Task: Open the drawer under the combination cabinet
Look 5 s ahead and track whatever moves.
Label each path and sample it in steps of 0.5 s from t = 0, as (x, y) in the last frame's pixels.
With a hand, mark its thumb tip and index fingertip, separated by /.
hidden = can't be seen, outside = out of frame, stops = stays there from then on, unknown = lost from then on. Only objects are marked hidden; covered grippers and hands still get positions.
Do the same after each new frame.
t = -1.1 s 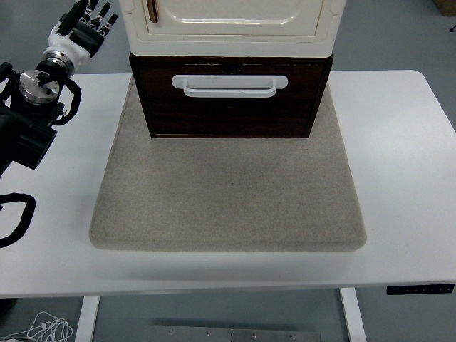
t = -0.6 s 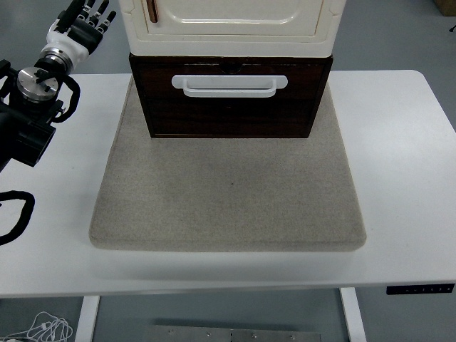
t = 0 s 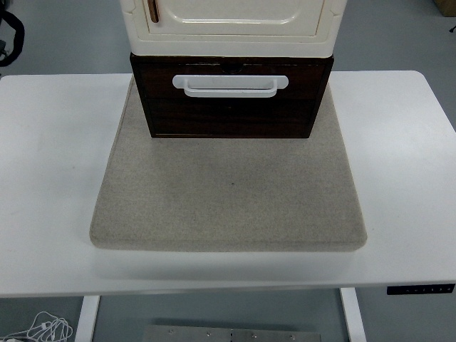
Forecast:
black and white robot hand: outside outside outside (328, 51)/(363, 0) (269, 112)/(315, 45) (238, 132)/(271, 79) (229, 128)/(257, 75) (224, 128)/(250, 77) (222, 130)/(247, 81) (222, 135)/(247, 87) (225, 141)/(253, 94)

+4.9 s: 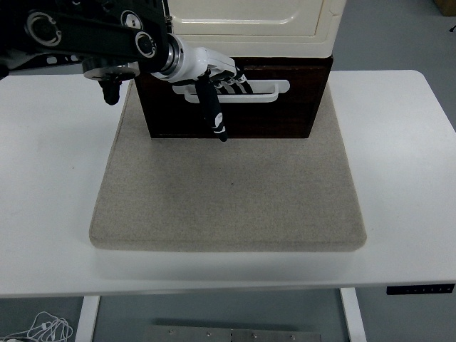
dark wooden drawer with white handle: (232, 85) (232, 88) (232, 91) (232, 94) (233, 98) stops
black and white robot hand: (224, 140)/(252, 93) (227, 145)/(257, 99) (227, 150)/(260, 106) (226, 156)/(263, 112) (225, 163)/(265, 121) (228, 166)/(271, 125) (254, 143)/(308, 98) outside outside outside outside

